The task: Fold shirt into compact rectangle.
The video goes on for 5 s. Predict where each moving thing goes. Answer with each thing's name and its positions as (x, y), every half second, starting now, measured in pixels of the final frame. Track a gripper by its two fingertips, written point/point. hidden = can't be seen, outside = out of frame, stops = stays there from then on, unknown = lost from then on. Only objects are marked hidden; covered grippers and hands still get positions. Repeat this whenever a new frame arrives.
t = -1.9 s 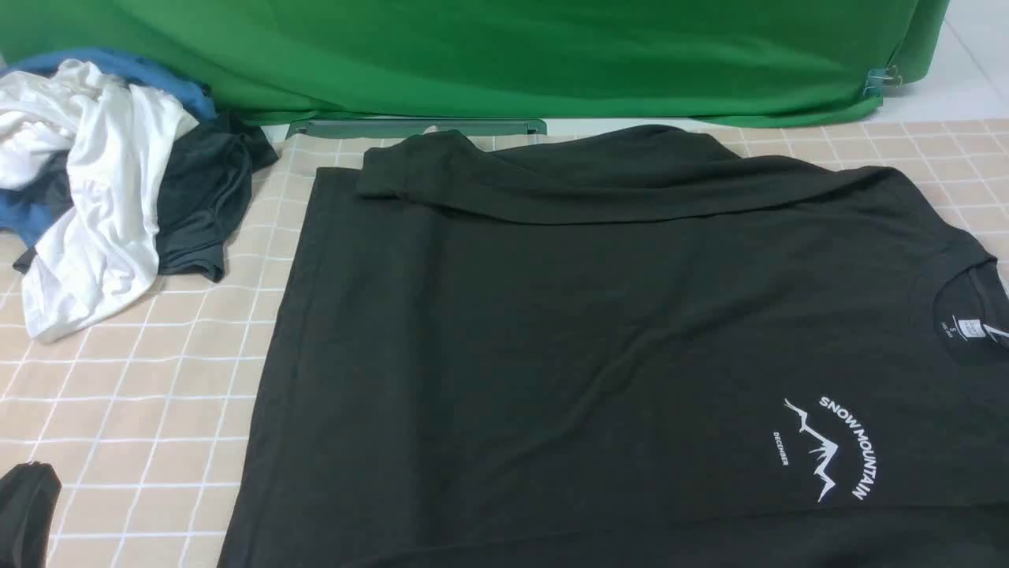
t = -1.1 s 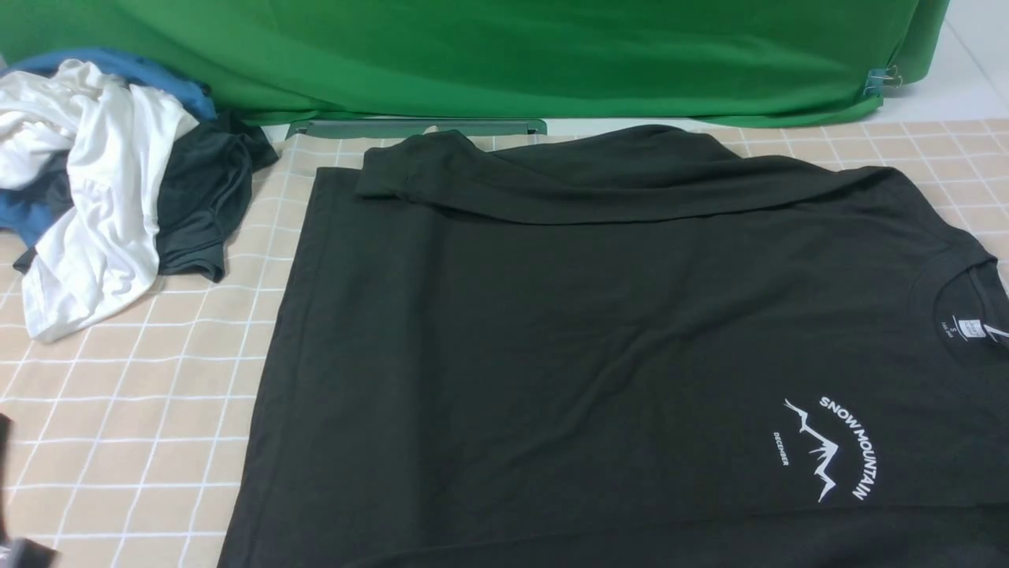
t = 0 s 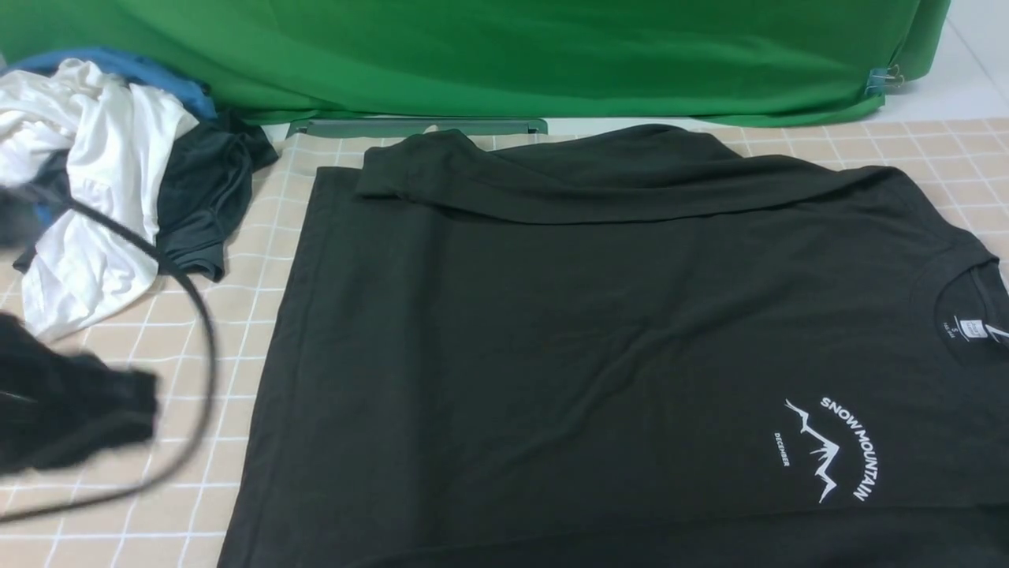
robot's left gripper: (136, 416)/(139, 416) outside outside outside (310, 332)/(315, 334) (300, 261)/(305, 262) (296, 172)/(342, 188) (341, 165)/(383, 161) (391, 189)/(407, 187) (401, 134)/(405, 134) (348, 229)/(354, 229)
robot's right gripper: outside outside (984, 368)/(989, 367) (984, 365)/(990, 364) (986, 343)/(994, 341) (984, 337)/(993, 335) (981, 341)/(992, 339) (979, 343)/(992, 341) (979, 344)/(992, 342) (978, 352)/(990, 350) (976, 368)/(988, 366)

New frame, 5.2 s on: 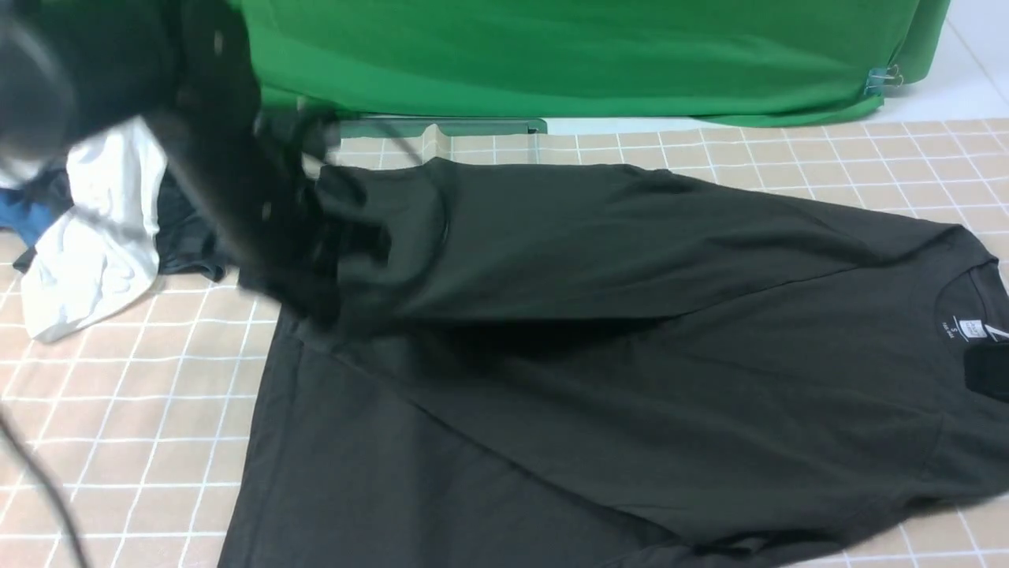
black long-sleeve shirt: (607, 376) (607, 376) (607, 376) (607, 376) (607, 376) (607, 374) (607, 347) (613, 308) (628, 308) stops
robot's left gripper: (322, 315)/(328, 316) (276, 411)/(309, 415) outside outside outside (220, 562)/(223, 562) (240, 441)/(243, 441) (246, 185)/(249, 184) (325, 197)/(327, 197) (363, 291)/(378, 292) (360, 336)/(413, 338)
robot's right gripper: (976, 368)/(988, 366) (974, 370)/(989, 367) (972, 383)/(988, 380) (945, 462)/(961, 458) (888, 537)/(937, 500) (816, 556)/(867, 513) (869, 517)/(876, 511) (913, 330)/(921, 325) (862, 257)/(869, 254) (841, 267)/(848, 264) (829, 268)/(836, 264)

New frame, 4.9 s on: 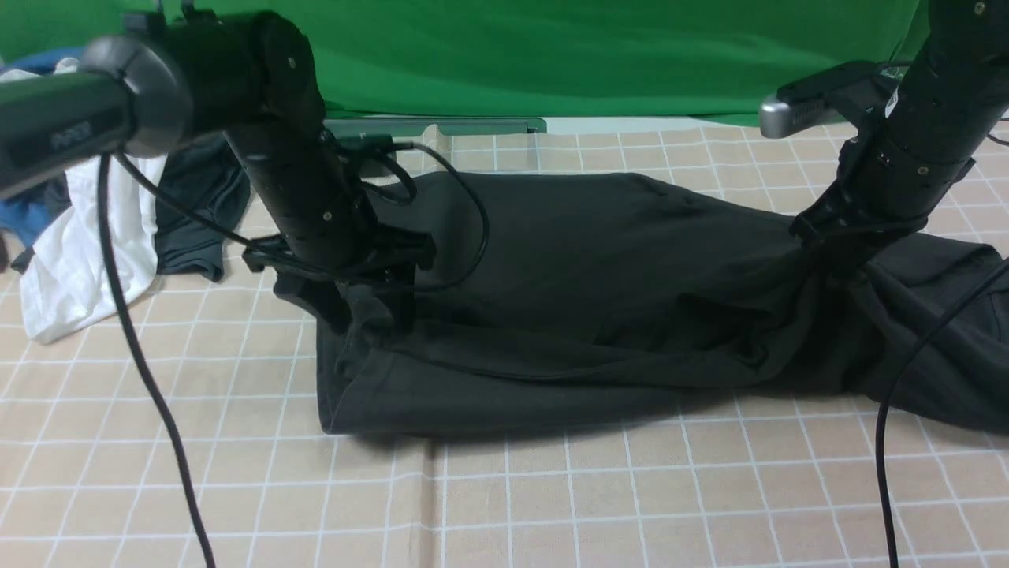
black long-sleeve shirt: (631, 308) (631, 303) (624, 278) (615, 246) (615, 237) (634, 256) (634, 256) (634, 256) (637, 256) (635, 254) (626, 290)
robot's left gripper: (353, 325)/(408, 326) (396, 333)/(399, 333) (337, 170)/(341, 169) (293, 135)/(297, 134) (304, 110)/(308, 109) (276, 138)/(302, 135) (318, 306)/(322, 306) (289, 311)/(354, 311) (345, 325)/(352, 325) (305, 261)/(311, 262) (310, 254)/(316, 255)
robot's right gripper: (831, 268)/(837, 264) (825, 268)/(831, 265) (813, 199)/(820, 196) (781, 147)/(788, 144) (744, 149)/(751, 146) (744, 137)/(776, 126) (829, 164)/(833, 162) (818, 167)/(822, 165) (925, 196)/(929, 195) (1006, 258)/outside (963, 317)/(987, 321)

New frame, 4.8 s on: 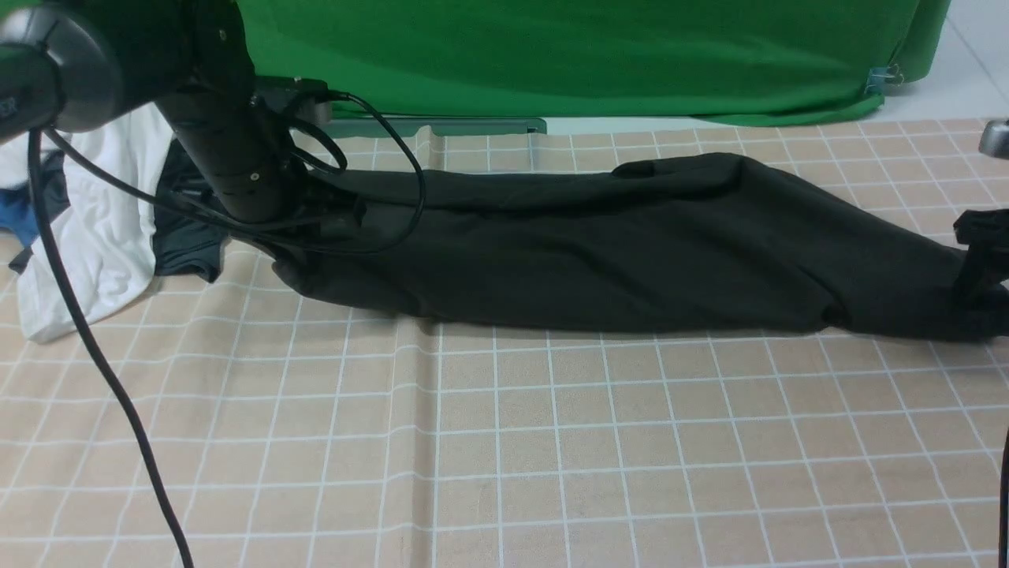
black long-sleeve shirt: (634, 252) (615, 345) (596, 425) (580, 450) (567, 470) (563, 467) (560, 464) stops
robot's left gripper: (304, 261)/(310, 262) (292, 228)/(299, 228) (183, 465)/(192, 466) (134, 521)/(179, 524) (296, 417)/(301, 417) (389, 428)/(390, 428) (398, 326)/(400, 326) (435, 392)/(437, 392) (397, 437)/(399, 438) (332, 317)/(334, 317) (422, 441)/(424, 441)
robot's right gripper: (959, 297)/outside outside outside outside (885, 362)/(889, 362) (681, 409)/(685, 408) (656, 352)/(662, 351) (707, 334)/(714, 331) (923, 288)/(929, 287) outside outside

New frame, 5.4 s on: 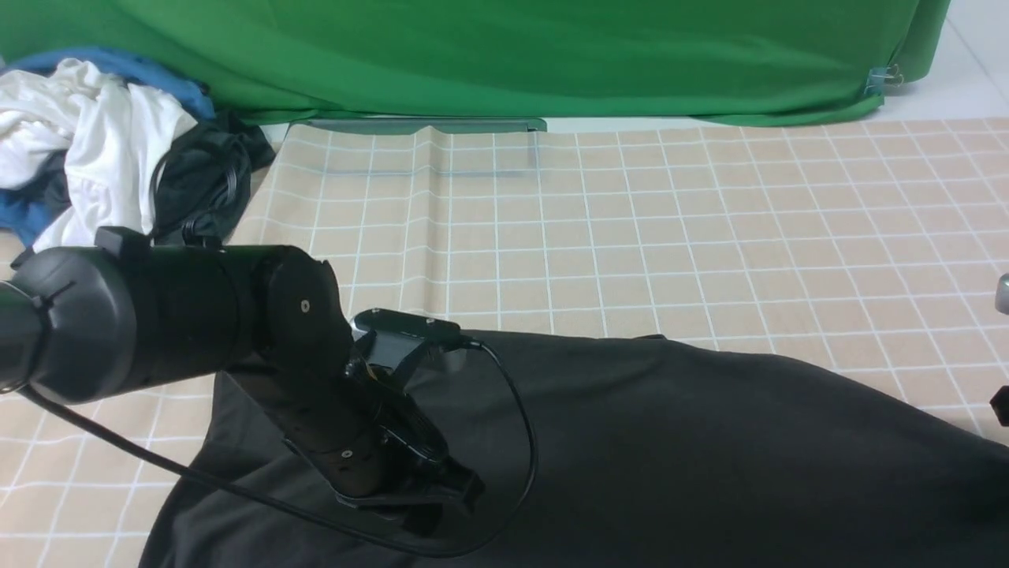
black long-sleeve shirt: (555, 458) (576, 458) (580, 458) (582, 458) (635, 445) (609, 442) (532, 451) (486, 458) (479, 458) stops
robot's left gripper: (430, 521)/(432, 522) (431, 523)/(433, 524) (429, 506)/(431, 507) (421, 428)/(424, 429) (369, 381)/(372, 382) (289, 382)/(292, 383) (185, 376)/(188, 376) (169, 376)/(173, 376) (261, 356)/(264, 356) (341, 515)/(343, 515) (320, 514)/(322, 514)
robot's right gripper: outside outside outside outside outside (822, 287)/(839, 287) (438, 393)/(454, 389) (249, 465)/(293, 450) (463, 334)/(468, 330) (615, 500)/(618, 497) (627, 515)/(631, 512)

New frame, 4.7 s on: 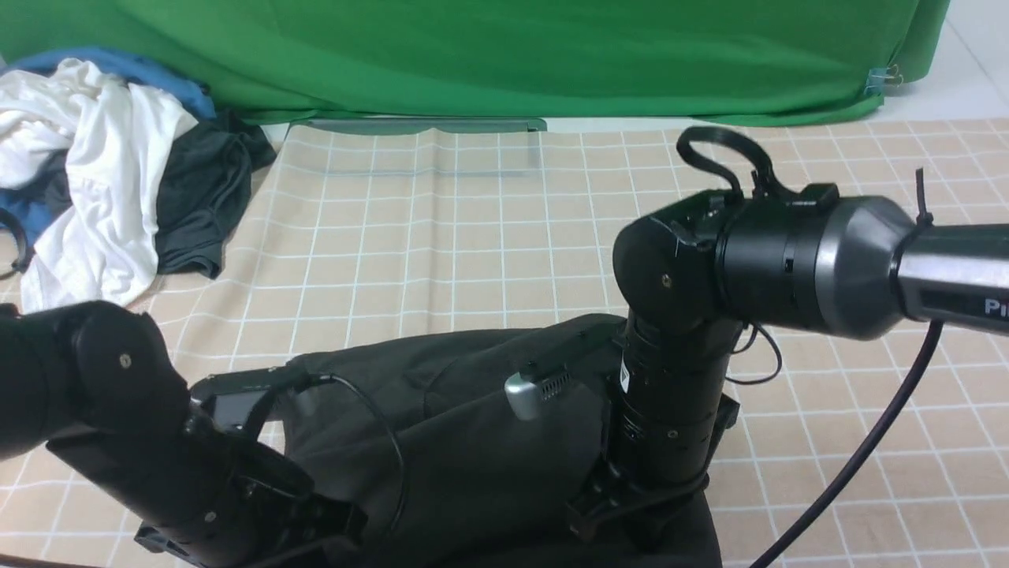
black long-sleeve shirt: (478, 458) (478, 458) (478, 458) (478, 458) (469, 456) (462, 455) (465, 456) (475, 451) (523, 426) (555, 410) (568, 404)
robot's left gripper: outside (260, 460)/(263, 460) (233, 447)/(284, 454) (266, 493)/(311, 497) (261, 429)/(268, 430) (246, 414)/(258, 416) (242, 368)/(259, 370) (269, 431)/(272, 432) (267, 434)/(269, 434) (269, 424)/(271, 424) (271, 414)/(274, 415)
robot's right gripper: (639, 540)/(642, 537) (617, 472)/(621, 469) (611, 455)/(615, 452) (606, 451)/(611, 449) (603, 448)/(607, 445) (597, 439)/(601, 436) (675, 347)/(696, 341) (606, 384)/(658, 377) (687, 305)/(698, 305) (744, 292)/(782, 285) outside

